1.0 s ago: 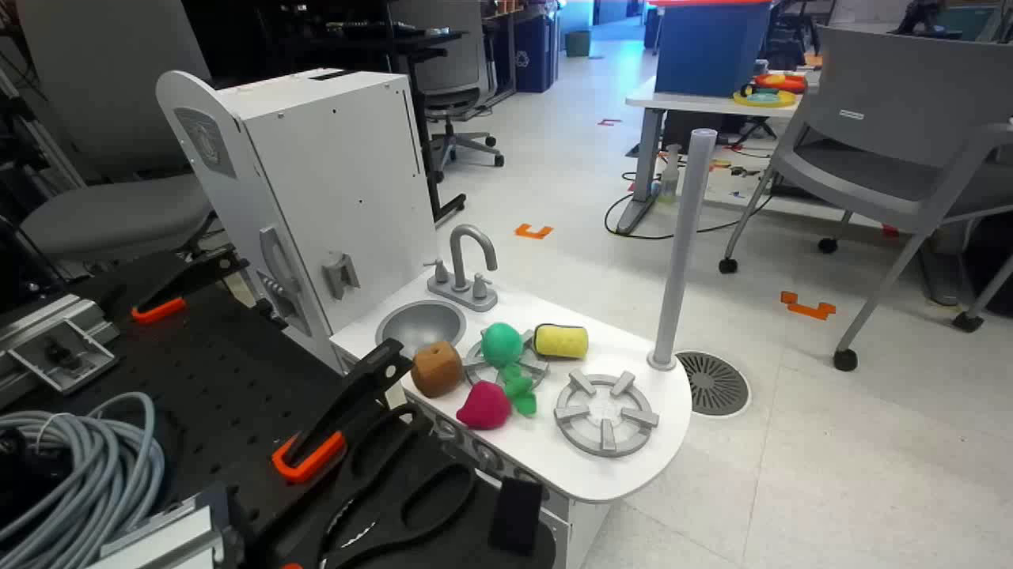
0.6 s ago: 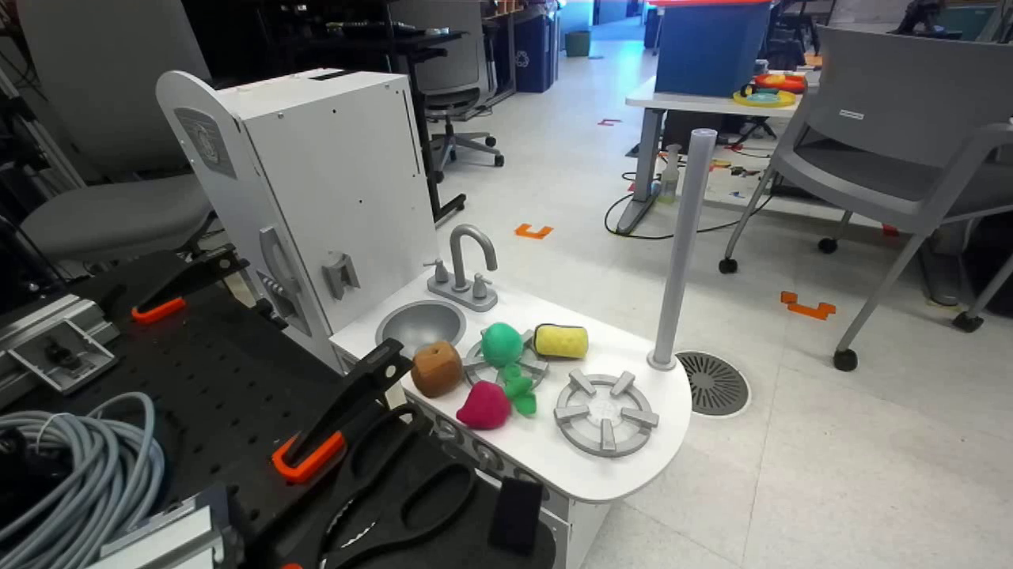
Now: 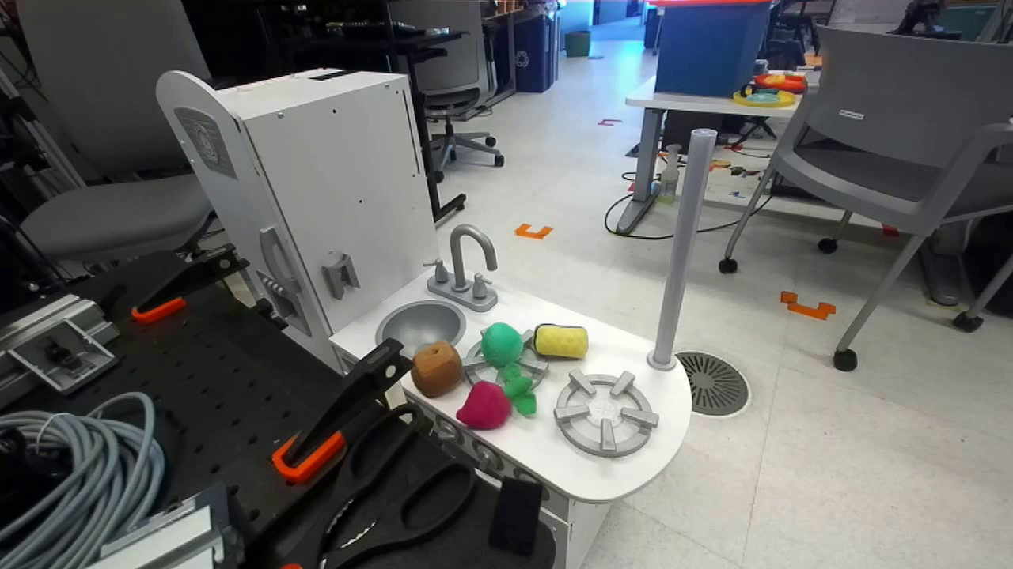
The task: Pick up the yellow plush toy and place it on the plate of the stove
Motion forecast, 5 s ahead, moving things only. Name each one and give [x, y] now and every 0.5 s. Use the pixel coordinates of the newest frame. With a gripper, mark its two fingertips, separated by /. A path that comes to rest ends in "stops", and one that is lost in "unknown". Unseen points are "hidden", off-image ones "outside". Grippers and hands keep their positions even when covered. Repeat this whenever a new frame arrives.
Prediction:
yellow plush toy: [560, 341] [560, 341] [560, 341] [560, 341] [560, 341] [560, 341] [563, 335] [559, 328] [568, 354] [582, 375] [600, 375]
gripper: outside outside/[301, 13] [452, 161]/[425, 139] [487, 234]/[472, 199] [524, 278]/[515, 240] [547, 347]/[541, 310] [558, 350]/[553, 325] [552, 336]/[551, 329] [560, 362]/[561, 356] [572, 379]/[574, 373] [585, 377]/[589, 372]

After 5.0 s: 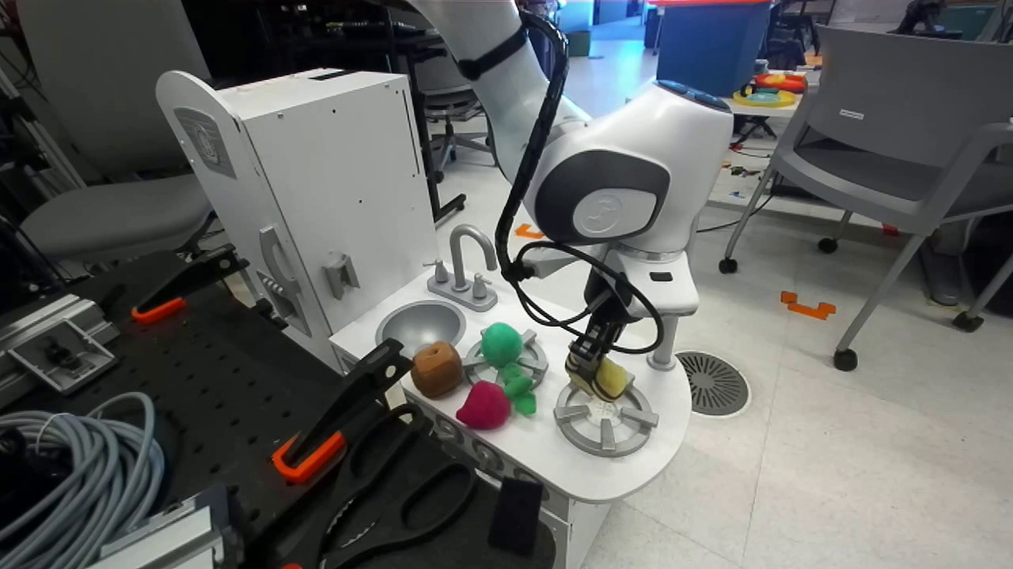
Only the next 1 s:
gripper: [585, 377]/[589, 372] [589, 394]/[594, 390] [577, 398]/[599, 378]

